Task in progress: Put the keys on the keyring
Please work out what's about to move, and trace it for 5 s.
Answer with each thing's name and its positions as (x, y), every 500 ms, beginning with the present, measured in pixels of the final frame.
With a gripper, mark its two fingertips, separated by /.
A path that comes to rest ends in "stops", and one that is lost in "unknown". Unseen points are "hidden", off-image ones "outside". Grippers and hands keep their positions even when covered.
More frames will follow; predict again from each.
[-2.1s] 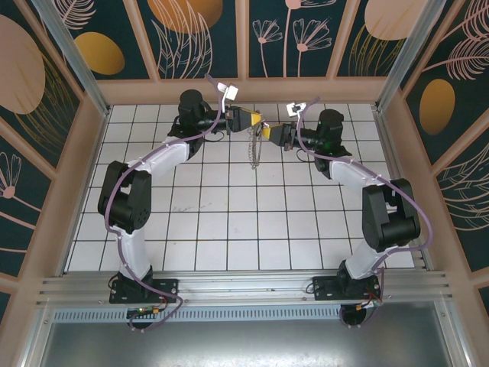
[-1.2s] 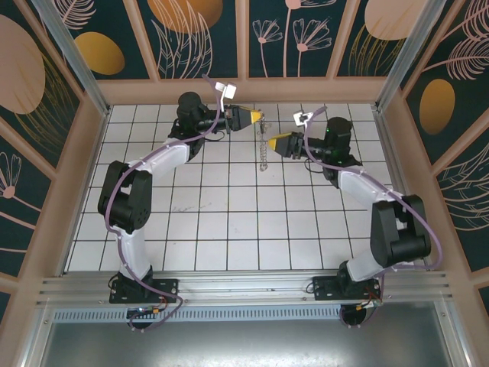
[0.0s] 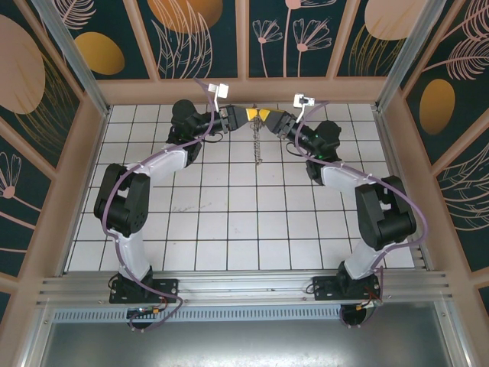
oval metal plate with keyrings: (257, 138) (255, 138) (254, 138) (270, 134) (262, 144) (259, 139) (256, 140) (256, 144) (259, 142) (260, 136) (258, 142)
key with black tag: (258, 125) (257, 124) (258, 123) (270, 122) (268, 128) (268, 128) (265, 129) (263, 129) (264, 129) (266, 126) (267, 125)
robot's left gripper: (255, 112)/(255, 112) (255, 111)/(255, 111) (254, 109)/(254, 110) (251, 104)/(253, 107) (256, 110)/(257, 112) (256, 113)/(258, 115) (258, 112)/(259, 114) (258, 116)/(259, 116) (260, 120)/(260, 120) (259, 114)/(259, 114) (259, 112)/(259, 112)
robot's right gripper: (261, 110)/(263, 110) (260, 110)/(261, 109) (261, 108)/(261, 108) (271, 109)/(271, 109) (269, 114)/(269, 114) (266, 115)/(266, 115) (263, 114)/(263, 114) (263, 114)/(263, 114) (262, 115)/(263, 113) (265, 123)/(267, 121) (267, 125)/(267, 125)

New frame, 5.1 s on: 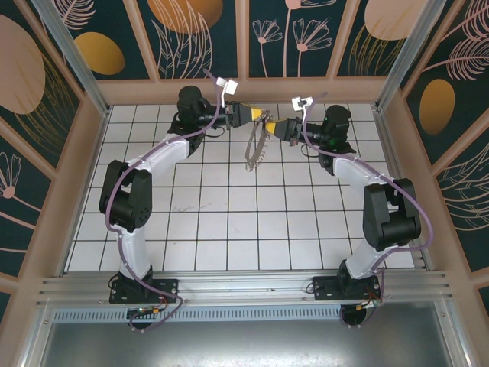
oval metal plate with keyrings: (258, 143) (263, 142) (257, 140) (252, 138) (252, 137) (253, 135) (254, 135) (253, 133) stops
key with black tag: (267, 125) (266, 123) (264, 123) (262, 122) (260, 122) (257, 122) (256, 122) (254, 120) stops
robot's left gripper: (259, 111)/(259, 111) (258, 109)/(259, 109) (258, 109)/(258, 109) (258, 109)/(258, 109) (256, 108)/(256, 108) (256, 107)/(256, 107) (253, 107)/(253, 107) (250, 103)/(250, 103) stops
robot's right gripper: (267, 125)/(267, 125) (267, 126)/(268, 124) (263, 123)/(265, 121) (262, 125)/(262, 125) (252, 127)/(252, 127) (265, 142)/(268, 140) (274, 117)/(278, 116) (267, 99)/(270, 100) (257, 101)/(259, 101) (263, 101)/(266, 101) (259, 99)/(261, 99)

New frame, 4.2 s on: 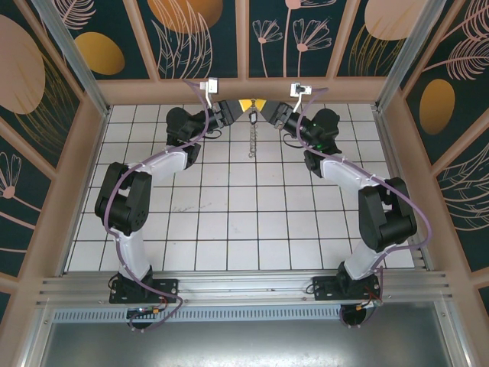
oval metal plate with keyrings: (253, 131) (251, 132) (249, 133) (250, 133) (256, 133) (261, 133) (262, 134) (261, 137) (257, 140) (256, 141) (261, 138)
key with black tag: (253, 117) (253, 117) (253, 117) (254, 118) (257, 119) (261, 121) stops
robot's left gripper: (250, 102)/(250, 102) (250, 102)/(250, 102) (250, 102)/(249, 102) (250, 102)/(250, 102) (249, 102)/(249, 102) (248, 99)/(250, 100) (251, 105)/(253, 107) (254, 109)/(255, 110) (258, 110)/(258, 111) stops
robot's right gripper: (257, 101)/(259, 101) (265, 99)/(267, 99) (256, 100)/(258, 99) (255, 101)/(256, 101) (255, 101)/(255, 101) (265, 105)/(265, 105) (262, 111)/(262, 111) (262, 109)/(262, 109) (262, 110)/(262, 110) (264, 113)/(266, 112) (272, 127)/(278, 123)

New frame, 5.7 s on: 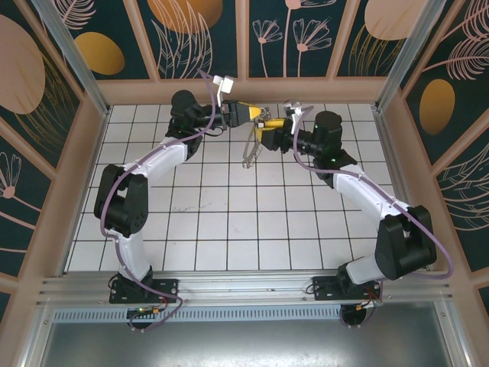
key with black tag: (261, 124) (260, 124) (262, 125) (265, 126) (267, 124) (268, 118) (269, 117) (272, 124) (273, 116) (269, 110) (267, 109)
robot's right gripper: (257, 131)/(265, 125) (257, 129)/(257, 129) (260, 132)/(260, 132) (263, 132)/(263, 132) (267, 129)/(267, 129) (267, 122)/(267, 122) (268, 123)/(268, 123) (271, 131)/(271, 131) (273, 121)/(273, 121) (267, 115)/(267, 115) (268, 114)/(268, 114)

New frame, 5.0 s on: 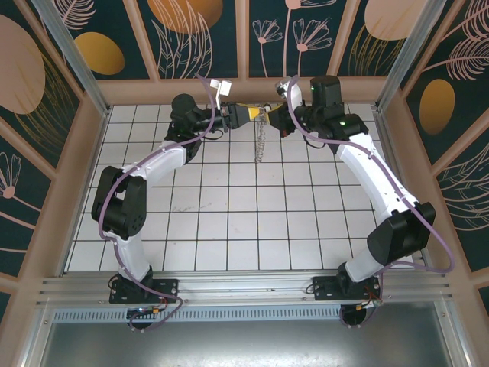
oval metal plate with keyrings: (261, 137) (265, 130) (266, 130) (255, 133) (251, 155) (252, 171) (250, 176) stops
key with black tag: (267, 109) (274, 104) (274, 105) (266, 113) (268, 150) (270, 181) (267, 198) (264, 202) (260, 205) stops
robot's left gripper: (257, 111)/(257, 111) (249, 107)/(251, 108) (230, 99)/(235, 101) (223, 101)/(230, 103) (223, 107)/(230, 108) (222, 109)/(229, 111) (222, 109)/(229, 111) (222, 110)/(232, 114) (192, 121)/(213, 124) (139, 147)/(168, 144) (128, 180)/(156, 175)
robot's right gripper: (268, 114)/(268, 114) (279, 107)/(279, 107) (279, 113)/(279, 113) (261, 108)/(261, 108) (269, 167)/(269, 167) (267, 189)/(267, 189) (266, 203)/(266, 203) (273, 188)/(289, 186) (302, 154)/(326, 158) (339, 159)/(365, 168) (331, 170)/(356, 175)

